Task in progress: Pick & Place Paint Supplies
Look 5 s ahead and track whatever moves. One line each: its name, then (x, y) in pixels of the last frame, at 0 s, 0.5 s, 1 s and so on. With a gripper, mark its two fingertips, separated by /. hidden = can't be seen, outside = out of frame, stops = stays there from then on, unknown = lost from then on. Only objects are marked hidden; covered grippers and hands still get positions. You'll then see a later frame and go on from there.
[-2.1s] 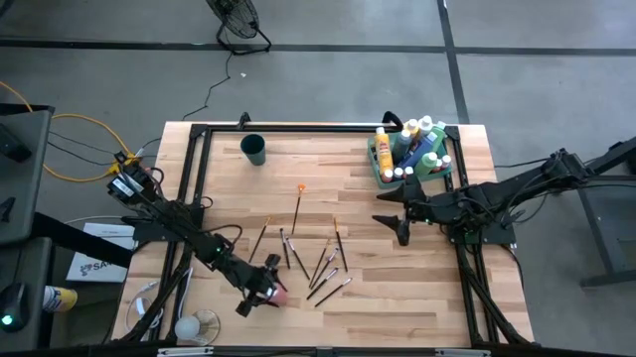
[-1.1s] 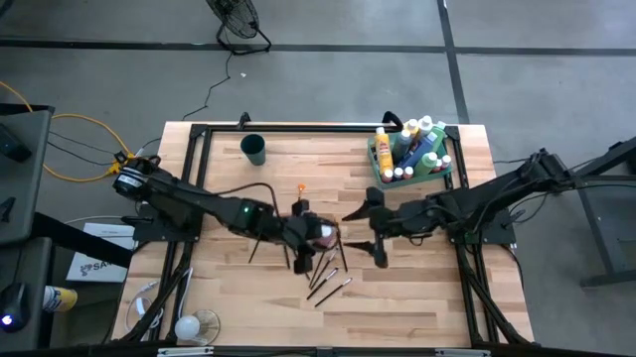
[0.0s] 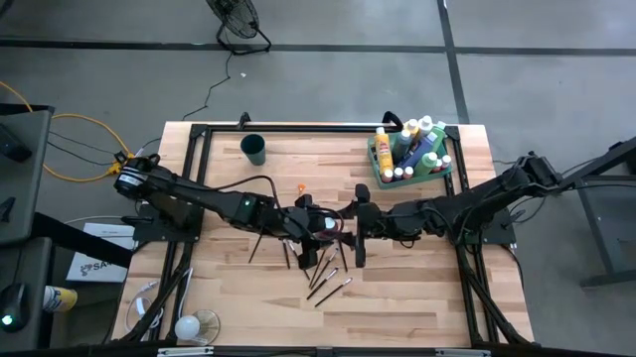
pink paint bottle: (329, 229) (330, 229) (347, 218) (395, 168) (403, 152) (399, 154) (396, 158) (396, 161) (396, 163) (398, 162) (401, 162)
robot's left gripper: (333, 227)/(334, 240) (335, 227)/(336, 240) (335, 218)/(337, 240) (329, 198)/(335, 219) (326, 175)/(334, 195) (326, 159)/(333, 178) (324, 156)/(330, 175) (325, 157)/(330, 176) (325, 157)/(330, 177) (322, 159)/(326, 178) (299, 168)/(310, 182)
robot's right gripper: (323, 232)/(324, 218) (324, 230)/(325, 221) (339, 216)/(341, 207) (400, 151)/(406, 145) (403, 133)/(410, 130) (396, 131)/(403, 128) (395, 132)/(402, 131) (392, 139)/(399, 138) (387, 145)/(402, 143) (391, 142)/(405, 139) (392, 150)/(402, 144)

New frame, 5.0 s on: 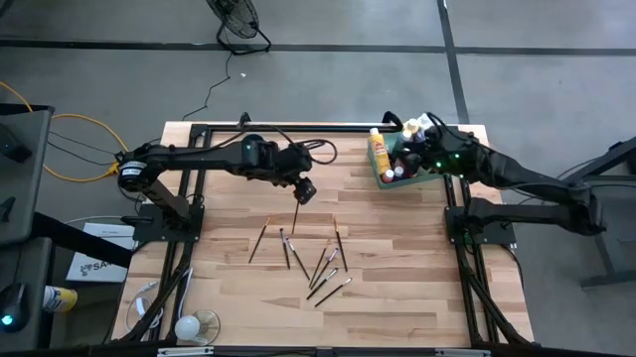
robot's left gripper: (299, 168)/(310, 182) (272, 183)/(287, 192) (266, 197)/(281, 205) (266, 203)/(281, 210) (264, 207)/(279, 215) (266, 210)/(278, 217) (269, 214)/(274, 216) (271, 215)/(271, 216) (282, 207)/(282, 207) (282, 165)/(282, 165) (254, 130)/(254, 130)
robot's right gripper: (392, 150)/(402, 144) (391, 156)/(399, 149) (390, 160)/(397, 151) (390, 170)/(395, 160) (389, 170)/(396, 160) (389, 169)/(396, 159) stops

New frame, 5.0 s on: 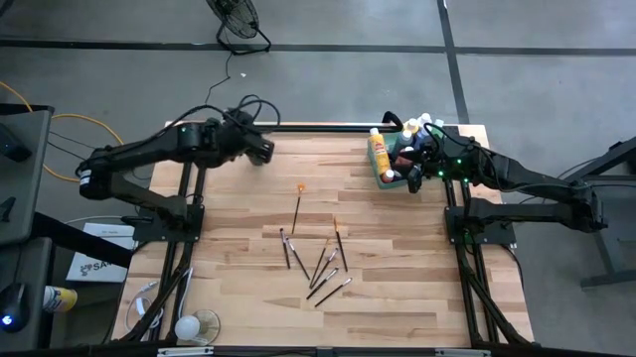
orange-tipped paintbrush: hidden (244, 155) (224, 217) (205, 267) stops
robot's left gripper: (254, 130)/(254, 130) (244, 118)/(244, 118) (242, 117)/(242, 117) (246, 141)/(246, 141) (230, 178)/(241, 184) (223, 211)/(234, 218) (221, 234)/(231, 242) (221, 240)/(230, 248) (219, 242)/(228, 250) (223, 246)/(227, 250) (226, 247)/(227, 249)

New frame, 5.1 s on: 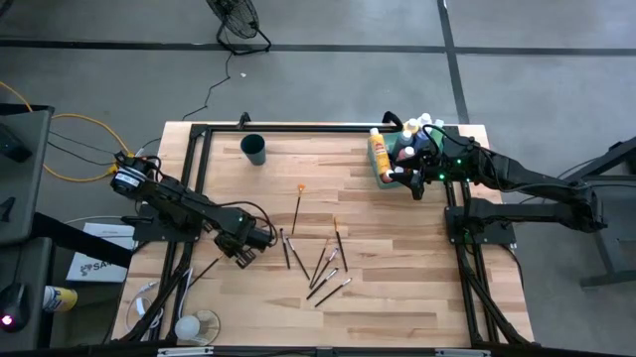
orange-tipped paintbrush: (209, 268) (216, 265) (230, 254) (253, 204) hidden hidden hidden hidden hidden (260, 144) (260, 144)
robot's left gripper: (226, 248)/(227, 248) (231, 247)/(231, 247) (250, 241)/(250, 241) (266, 196)/(266, 196) (255, 120)/(255, 120) (255, 105)/(255, 105) (258, 112)/(259, 112) (252, 118)/(259, 120) (262, 157)/(268, 159) (271, 200)/(278, 201) (273, 221)/(280, 222)

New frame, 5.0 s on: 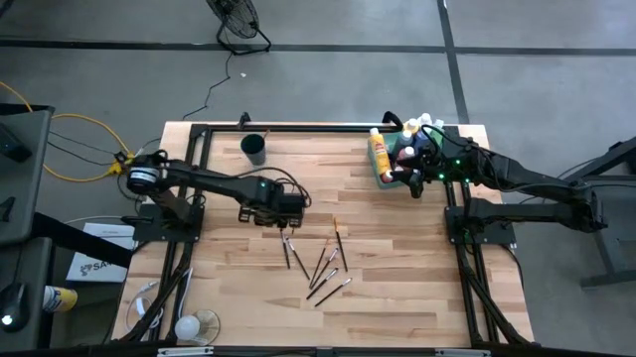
short black paintbrush: (285, 248) (285, 248) (286, 248) (287, 247) (286, 248) (286, 248) (284, 248) (283, 249) (280, 244) (280, 226) hidden
robot's left gripper: (273, 221)/(280, 222) (278, 227)/(285, 228) (279, 229)/(286, 229) (280, 231)/(283, 231) (282, 226)/(284, 226) (279, 226)/(289, 227) (277, 231)/(287, 232) (282, 231)/(284, 231) (283, 229)/(283, 229) (285, 198)/(285, 198) (259, 139)/(259, 139)

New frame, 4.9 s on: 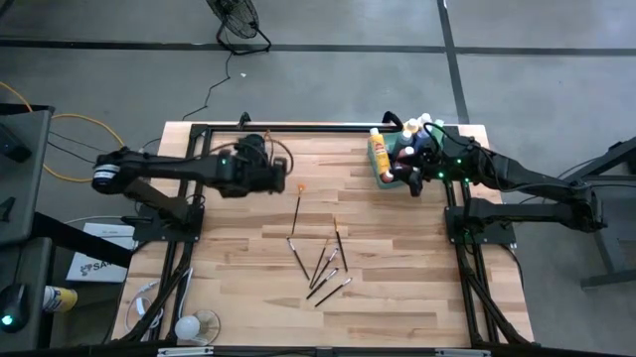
robot's left gripper: (263, 147)/(263, 147) (252, 114)/(252, 114) (255, 114)/(255, 114) (256, 119)/(259, 120) (254, 126)/(262, 128) (263, 175)/(271, 177) (272, 205)/(281, 206) (282, 232)/(291, 233) (283, 238)/(291, 238) (282, 239)/(290, 239) (277, 235)/(281, 242)

